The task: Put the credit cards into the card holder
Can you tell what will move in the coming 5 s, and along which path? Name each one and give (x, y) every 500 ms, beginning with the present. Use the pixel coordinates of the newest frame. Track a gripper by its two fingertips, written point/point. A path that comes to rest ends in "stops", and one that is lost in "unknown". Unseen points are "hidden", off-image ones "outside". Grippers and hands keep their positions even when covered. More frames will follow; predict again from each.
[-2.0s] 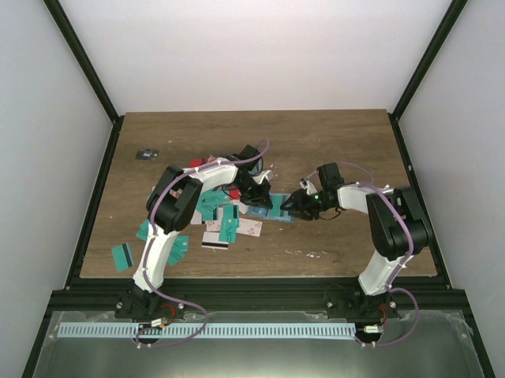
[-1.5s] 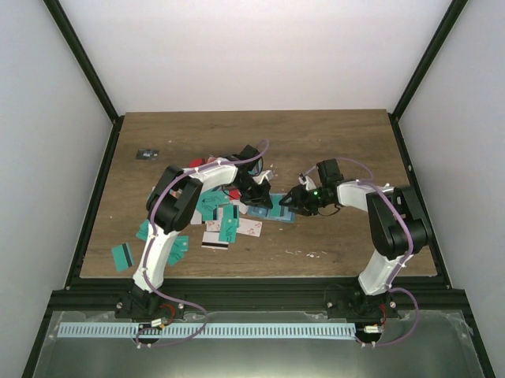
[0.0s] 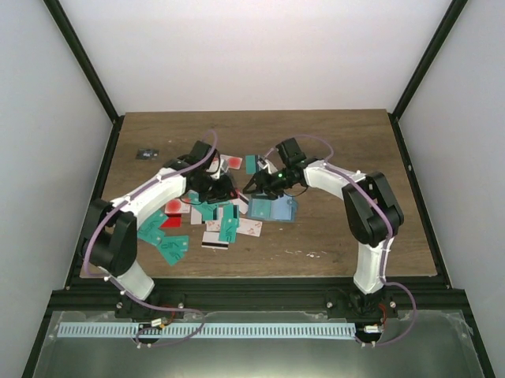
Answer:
teal VIP card: (228, 230) (228, 230) (228, 230) (228, 230) (228, 230) (228, 230) (230, 246) (230, 263) (228, 269) stops
robot's left gripper: (228, 198)/(237, 196) (212, 198)/(223, 196) (203, 208)/(213, 204) (189, 235)/(201, 230) (207, 225)/(219, 221) (226, 211)/(236, 211) (229, 230)/(238, 231) (237, 249)/(247, 250) (238, 254)/(248, 254) (235, 248)/(248, 248) (214, 255)/(223, 255)
robot's right gripper: (243, 192)/(251, 196) (253, 191)/(264, 194) (272, 197)/(288, 199) (281, 220)/(300, 227) (280, 223)/(299, 233) (282, 225)/(302, 234) (280, 227)/(301, 236) (279, 228)/(298, 235) (279, 231)/(299, 237) (278, 241)/(296, 250) (250, 271)/(269, 276)

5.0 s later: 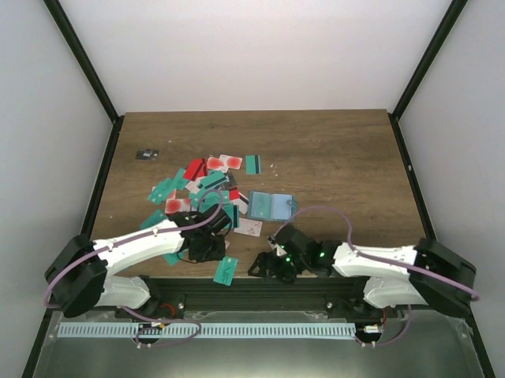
teal VIP card: (226, 270) (226, 270) (226, 270) (225, 269) (221, 263) (219, 244) (238, 202) (256, 187) (255, 192) stops
robot's left gripper: (213, 257)/(222, 256) (212, 264)/(218, 263) (213, 270)/(219, 269) (216, 272)/(222, 271) (215, 266)/(220, 264) (210, 231)/(217, 229) (206, 202)/(214, 200) (222, 185)/(230, 183) (238, 188)/(241, 188) (247, 192)/(248, 192) (248, 191)/(248, 191)
robot's right gripper: (248, 273)/(267, 278) (227, 279)/(242, 284) (225, 278)/(235, 283) (223, 279)/(227, 281) (223, 276)/(223, 276) (218, 257)/(219, 257) (243, 212)/(244, 212) (260, 199)/(260, 199) (259, 206)/(259, 206) stops

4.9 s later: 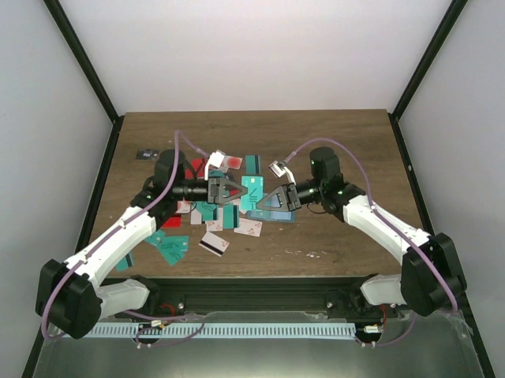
teal VIP card: (252, 193) (249, 196) (247, 197) (251, 196) (259, 194) (264, 201) (267, 203) (269, 204) (271, 204) (273, 205) (276, 204)
robot's left gripper: (248, 191)/(248, 191) (246, 192)/(246, 192) (244, 195)/(244, 195) (246, 192)/(246, 192) (256, 192)/(256, 192) (261, 198)/(261, 198) (265, 200)/(265, 200) (268, 201)/(268, 201) (270, 200)/(270, 200) (272, 202)/(272, 202) (274, 202)/(274, 202)
robot's right gripper: (257, 206)/(257, 206) (255, 199)/(256, 199) (272, 179)/(276, 180) (278, 180)/(286, 183) (285, 188)/(294, 193) (287, 200)/(293, 203) (286, 209)/(291, 212) (286, 210)/(291, 212) (288, 210)/(293, 212) (294, 210)/(301, 212) (295, 211)/(299, 212)

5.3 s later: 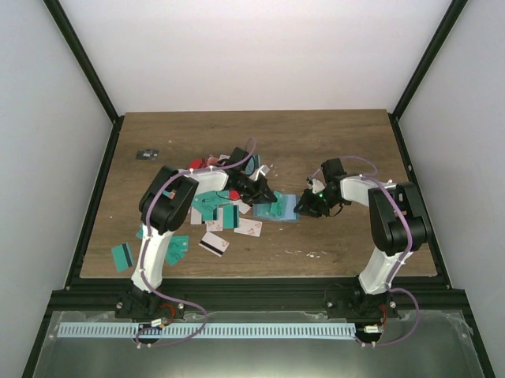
teal VIP card: (278, 203) (283, 203) (283, 204) (284, 205) (286, 205) (288, 206) (286, 207) stops
robot's left gripper: (276, 200)/(276, 200) (279, 200)/(279, 200) (280, 202)/(280, 202) (281, 202)/(281, 202) (284, 202)/(285, 201) (283, 209)/(287, 207) (276, 213)/(282, 211) (277, 205)/(278, 204) (277, 205)/(277, 205) stops
robot's right gripper: (294, 211)/(298, 212) (292, 210)/(296, 212) (293, 210)/(297, 212) (292, 210)/(296, 212) (292, 209)/(296, 211) (295, 204)/(300, 206) (297, 202)/(304, 205) (293, 200)/(300, 203) (290, 202)/(296, 205) (289, 208)/(295, 212) (291, 211)/(298, 214)

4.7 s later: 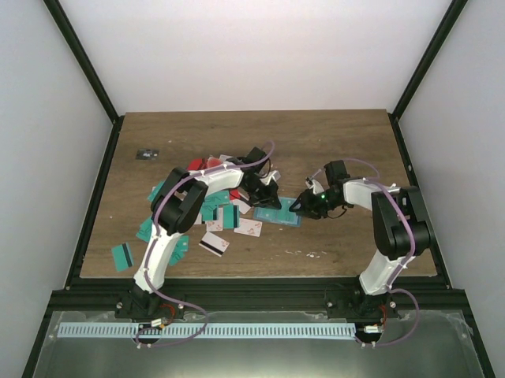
teal VIP card: (284, 210) (284, 210) (283, 210) (281, 210) (279, 210) (275, 209) hidden hidden hidden (271, 207) (271, 207)
robot's left gripper: (279, 207)/(279, 207) (280, 208)/(280, 208) (280, 208)/(280, 208) (280, 208)/(280, 208) (279, 208)/(279, 208) (262, 194)/(262, 194) (226, 212)/(232, 210) (201, 233)/(215, 229) (192, 231)/(206, 226) (195, 233)/(208, 227) (196, 236)/(208, 229)
robot's right gripper: (290, 210)/(296, 213) (290, 211)/(297, 214) (289, 210)/(295, 214) (287, 208)/(293, 211) (282, 208)/(288, 211) (266, 203)/(274, 207) (249, 198)/(258, 201) (248, 224)/(258, 226) (256, 224)/(268, 226) (257, 218)/(272, 218) (263, 223)/(278, 222)

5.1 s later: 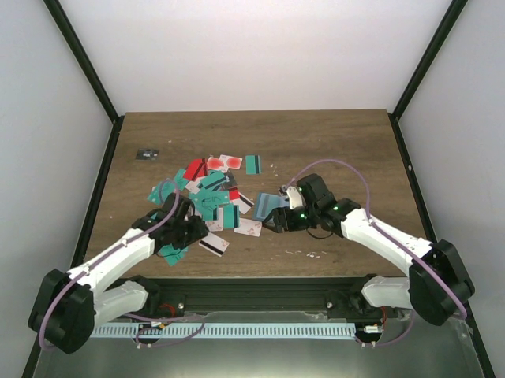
white card with black stripe: (214, 244) (214, 244) (214, 244) (214, 244) (214, 244) (216, 245) (226, 250) (239, 255) (245, 264) (247, 267) (248, 269)
robot's left gripper: (196, 236)/(208, 230) (196, 239)/(209, 232) (197, 238)/(210, 231) (197, 239)/(210, 233) (196, 239)/(209, 234) (205, 233)/(217, 229) (215, 243)/(227, 240) (231, 244)/(243, 242) (247, 249)/(257, 249) (247, 253)/(258, 254) (244, 246)/(259, 247)
robot's right gripper: (263, 224)/(277, 223) (264, 229)/(278, 229) (261, 225)/(276, 226) (260, 220)/(278, 223) (262, 223)/(280, 229) (265, 222)/(282, 230) (266, 233)/(283, 241) (266, 235)/(283, 243) (271, 242)/(289, 250) (272, 246)/(290, 254) (269, 248)/(287, 255)

